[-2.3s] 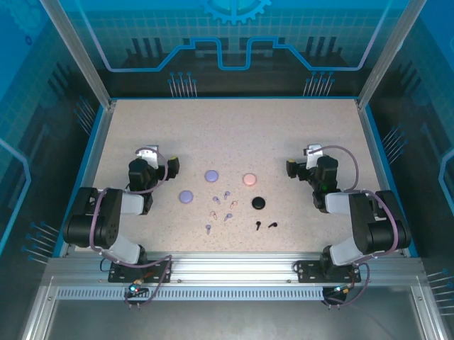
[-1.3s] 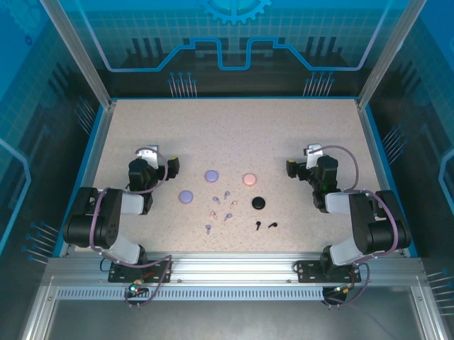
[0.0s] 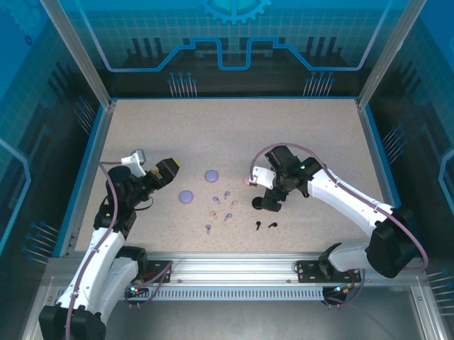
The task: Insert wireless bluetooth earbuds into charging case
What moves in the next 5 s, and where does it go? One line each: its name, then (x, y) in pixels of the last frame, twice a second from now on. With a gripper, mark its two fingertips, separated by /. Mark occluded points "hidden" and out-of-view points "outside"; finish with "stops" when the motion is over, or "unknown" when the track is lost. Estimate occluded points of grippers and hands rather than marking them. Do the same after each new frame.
robot's right gripper: (263, 204)/(271, 179) (260, 217)/(264, 193) (256, 211)/(262, 189) (256, 208)/(264, 186) (260, 203)/(269, 181) (261, 202)/(272, 182) (252, 203)/(264, 183) (256, 205)/(269, 186) (262, 204)/(276, 186) (265, 202)/(280, 184) (258, 200)/(276, 185)

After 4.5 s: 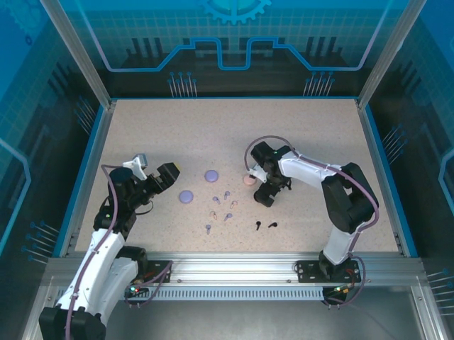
robot's left gripper: (163, 177)/(178, 168) (162, 178)/(177, 169) (161, 179)/(177, 170) (161, 179)/(176, 169) (161, 179)/(176, 170) (161, 179)/(177, 170) (161, 179)/(176, 170) (161, 180)/(176, 170) (162, 182)/(178, 172) (181, 182)/(194, 175) (204, 186)/(216, 182)
robot's right gripper: (265, 202)/(280, 184) (258, 200)/(276, 185) (251, 200)/(271, 191) (247, 199)/(268, 196) (250, 202)/(269, 201) (250, 200)/(267, 200) (248, 199)/(264, 198) (248, 199)/(262, 198) (248, 197)/(260, 194) (236, 190)/(244, 181) (224, 195)/(229, 182)

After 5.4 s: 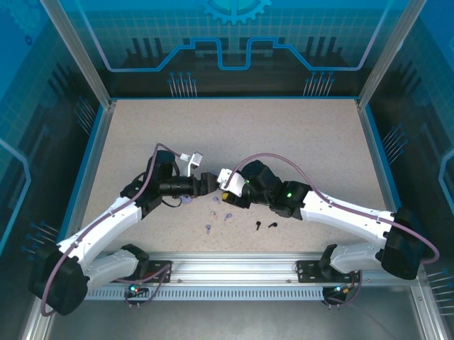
robot's left gripper: (214, 187)/(224, 185) (222, 191)/(229, 190) (225, 188)/(227, 188) (219, 178)/(221, 181) (224, 182)/(226, 187) (226, 184)/(227, 189) (225, 180)/(228, 193) (228, 183)/(230, 192) stops
robot's right gripper: (223, 195)/(228, 182) (221, 197)/(226, 184) (222, 202)/(231, 179) (238, 202)/(241, 175) (234, 196)/(233, 178) (231, 191)/(230, 183) stops

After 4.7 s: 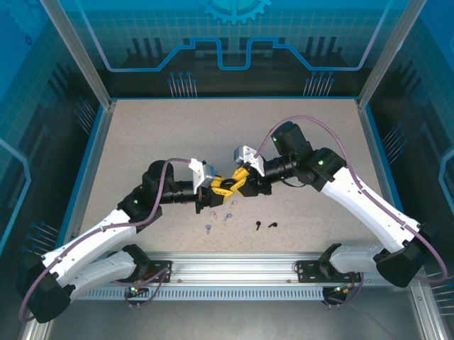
robot's right gripper: (232, 190)/(232, 184) (232, 190)/(232, 185) (239, 199)/(240, 178) (237, 195)/(240, 172) (234, 194)/(239, 172) (234, 191)/(239, 170) (235, 189)/(241, 168) (236, 185)/(242, 164) (238, 182)/(245, 162) (262, 180)/(278, 177) (269, 218)/(282, 222)

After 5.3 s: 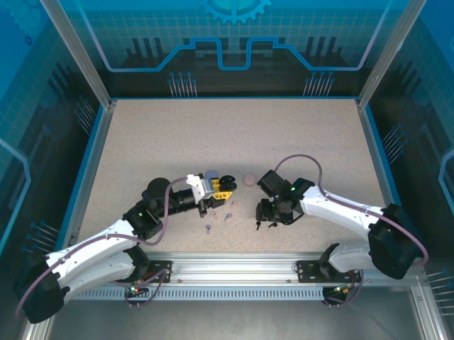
robot's right gripper: (259, 219)/(272, 221) (251, 221)/(261, 223) (252, 224)/(261, 225) (254, 226)/(260, 227) (252, 220)/(258, 220) (249, 193)/(254, 191) (244, 184)/(248, 180) (230, 187)/(234, 182) (227, 188)/(230, 183) (226, 188)/(230, 183) (224, 193)/(229, 185)

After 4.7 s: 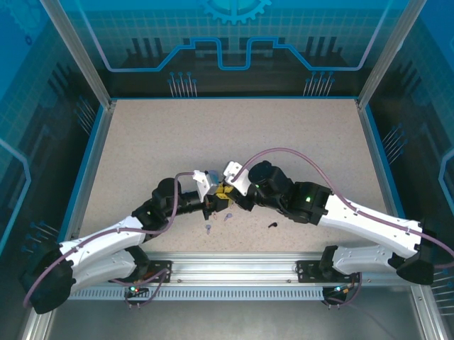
robot's right gripper: (225, 190)/(229, 184) (220, 194)/(229, 179) (245, 175)/(269, 159) (262, 209)/(285, 210) (263, 229)/(282, 232) (262, 228)/(278, 231) (261, 228)/(277, 230) (260, 227)/(276, 230) (257, 225)/(273, 227) (255, 224)/(270, 225) (259, 223)/(272, 224)

